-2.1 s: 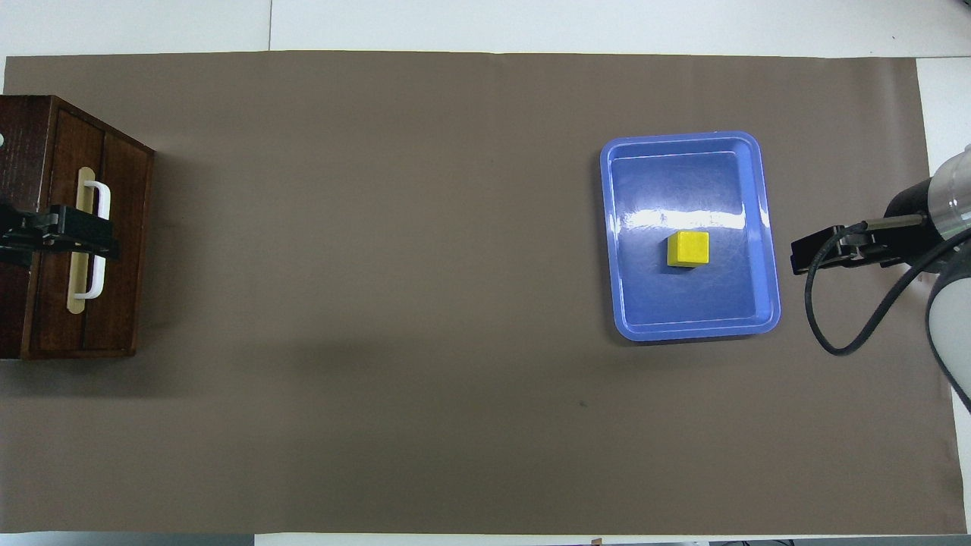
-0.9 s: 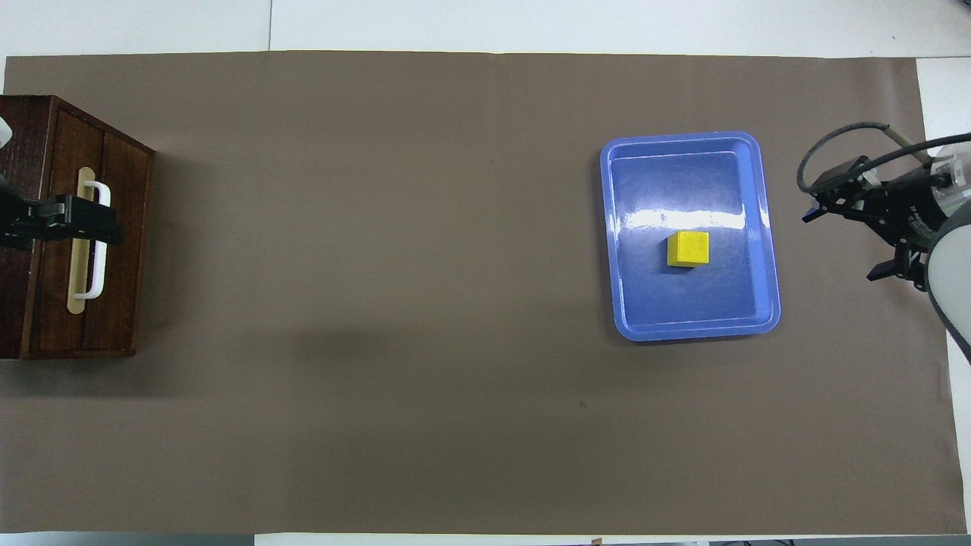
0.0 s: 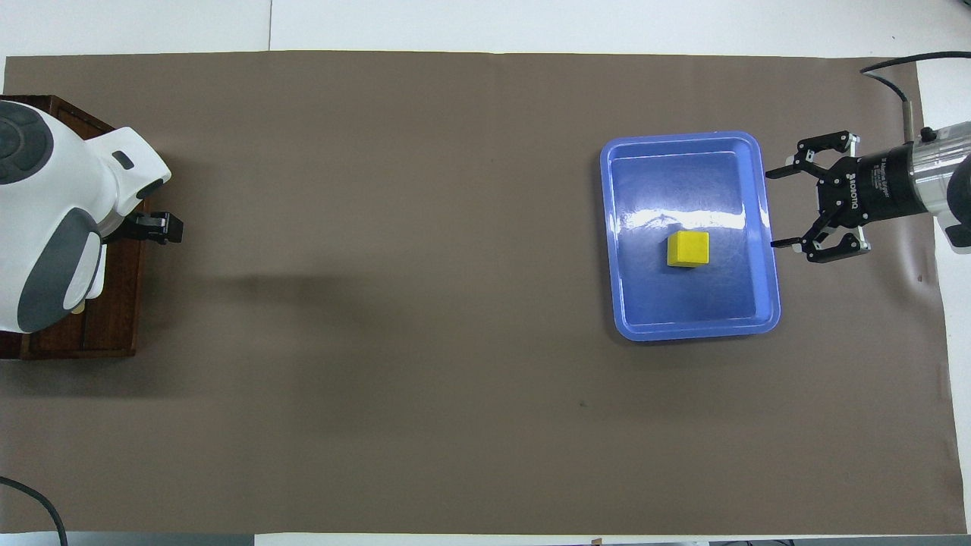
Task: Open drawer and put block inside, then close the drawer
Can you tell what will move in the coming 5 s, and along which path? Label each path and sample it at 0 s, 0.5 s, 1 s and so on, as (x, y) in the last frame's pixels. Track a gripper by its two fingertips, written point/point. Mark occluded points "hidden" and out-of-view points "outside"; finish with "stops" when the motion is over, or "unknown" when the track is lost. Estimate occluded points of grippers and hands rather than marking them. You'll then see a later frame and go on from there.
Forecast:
yellow block: (689, 249) (689, 249) (689, 249) (689, 249) (689, 249) (689, 249) (687, 251) (686, 254) (685, 253) (684, 250) (674, 194)
wooden drawer with white handle: (73, 234) (73, 234) (73, 234) (84, 233) (97, 232) (109, 232) stops
robot's left gripper: (155, 234)/(78, 227) (149, 233)/(75, 223) (161, 235)/(92, 224) (191, 229)/(123, 221) (230, 224)/(163, 222) (257, 222)/(192, 224) (263, 222)/(199, 225) (239, 196)/(170, 216) (239, 179)/(191, 228) (243, 174)/(200, 227) (243, 166)/(219, 229)
robot's right gripper: (774, 240)/(769, 177) (744, 254)/(739, 195) (721, 266)/(717, 212) (703, 273)/(702, 220) (694, 276)/(694, 224) (691, 279)/(691, 231) (694, 282)/(693, 237) (693, 278)/(692, 241) (689, 271)/(689, 240) (690, 266)/(690, 235) (683, 212)/(681, 177)

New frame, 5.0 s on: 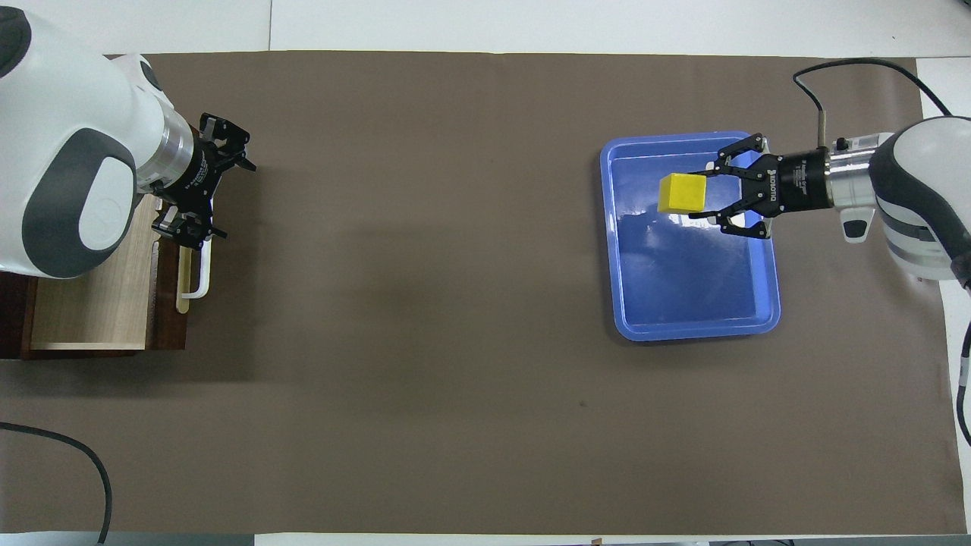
yellow block: (683, 193) (559, 216) (498, 242) (487, 246) (489, 244) hidden hidden (495, 247) stops
robot's left gripper: (244, 167)/(217, 229) (260, 169)/(265, 233) (362, 203)/(374, 266) (434, 229)/(455, 283) (447, 220)/(471, 274) (465, 230)/(485, 285) (475, 224)/(493, 276) (477, 233)/(486, 267) stops
robot's right gripper: (689, 214)/(688, 179) (571, 233)/(563, 198) (507, 261)/(497, 228) (501, 262)/(492, 229) (506, 260)/(497, 226) (506, 261)/(497, 228) (506, 261)/(498, 228) (508, 264)/(499, 231) (508, 264)/(499, 231) (510, 266)/(500, 225) (515, 268)/(504, 216)

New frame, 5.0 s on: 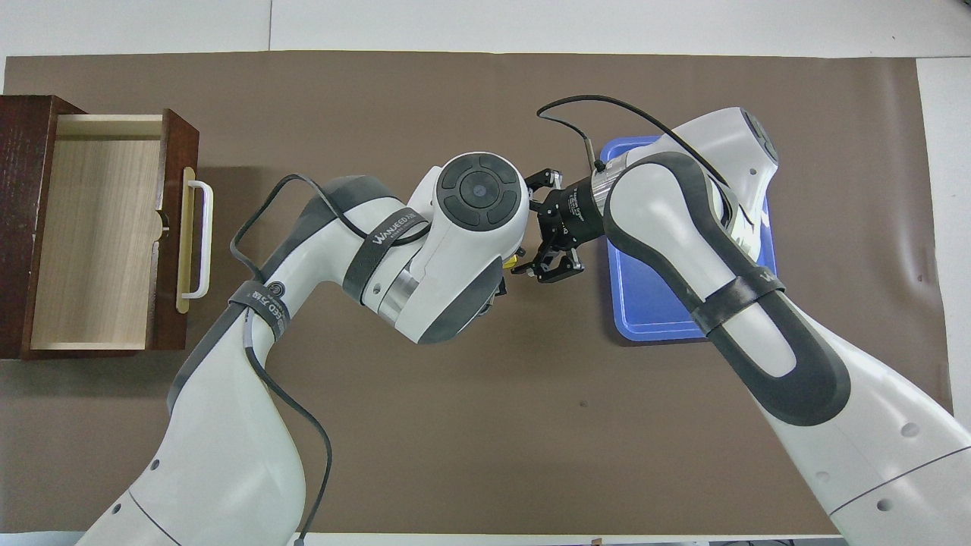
yellow block: (496, 249) (425, 227) (275, 204) (143, 195) (120, 204) (121, 242) (123, 247) (123, 249) (116, 249) (100, 249) hidden
wooden drawer with white handle: (115, 232) (115, 232) (115, 232) (115, 232) (115, 232) (115, 232) (115, 232) (115, 232) (112, 232) (99, 232) (84, 232)
robot's left gripper: (478, 235)/(485, 268) (410, 211)/(416, 247) (266, 188)/(267, 227) (122, 178)/(119, 217) (122, 199)/(119, 236) (112, 226)/(109, 263) (115, 228)/(114, 264) (111, 192)/(107, 258) (202, 210)/(197, 271) (139, 211)/(133, 273) (63, 215)/(55, 278)
robot's right gripper: (514, 268)/(503, 216) (536, 256)/(526, 201) (629, 248)/(608, 185) (772, 258)/(717, 210) (884, 271)/(806, 251) (915, 261)/(831, 265) (908, 250)/(824, 256) (895, 250)/(813, 256) stops

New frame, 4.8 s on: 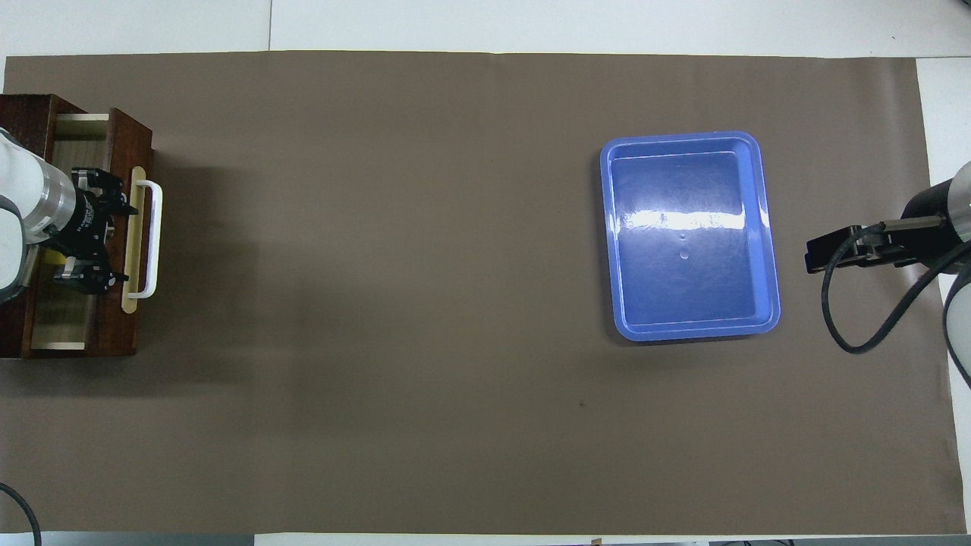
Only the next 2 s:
robot's left gripper: (87, 213)/(80, 275) (65, 212)/(48, 275) (107, 238)/(36, 284) (129, 258)/(47, 281) (123, 265)/(39, 280)

